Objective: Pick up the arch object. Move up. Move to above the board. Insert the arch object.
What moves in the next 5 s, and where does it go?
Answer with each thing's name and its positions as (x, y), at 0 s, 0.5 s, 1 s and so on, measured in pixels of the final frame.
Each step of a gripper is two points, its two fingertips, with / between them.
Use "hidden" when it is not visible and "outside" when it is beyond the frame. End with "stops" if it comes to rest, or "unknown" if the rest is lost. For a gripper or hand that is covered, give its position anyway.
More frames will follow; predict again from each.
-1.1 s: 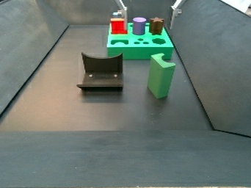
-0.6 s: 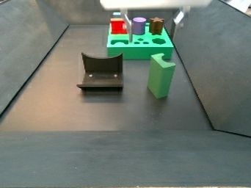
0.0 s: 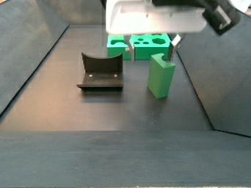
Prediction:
green arch block: (161, 76) (161, 76) (155, 76) (152, 73) (153, 66) (157, 51) (163, 33) (170, 16) (175, 2) hidden hidden
gripper: (134, 61)/(167, 59) (135, 76)/(165, 73) (142, 74)/(155, 72) (140, 71)/(154, 70) (142, 62)/(156, 61) (144, 50)/(159, 49) (150, 26)/(168, 25) outside outside outside outside

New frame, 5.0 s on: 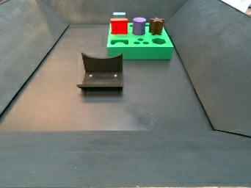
green arch block: hidden hidden hidden hidden hidden (119, 2) (119, 7) (119, 17) (120, 27) stops
gripper: outside outside outside outside outside outside outside (118, 16)/(118, 20) (120, 21)/(120, 25) stops

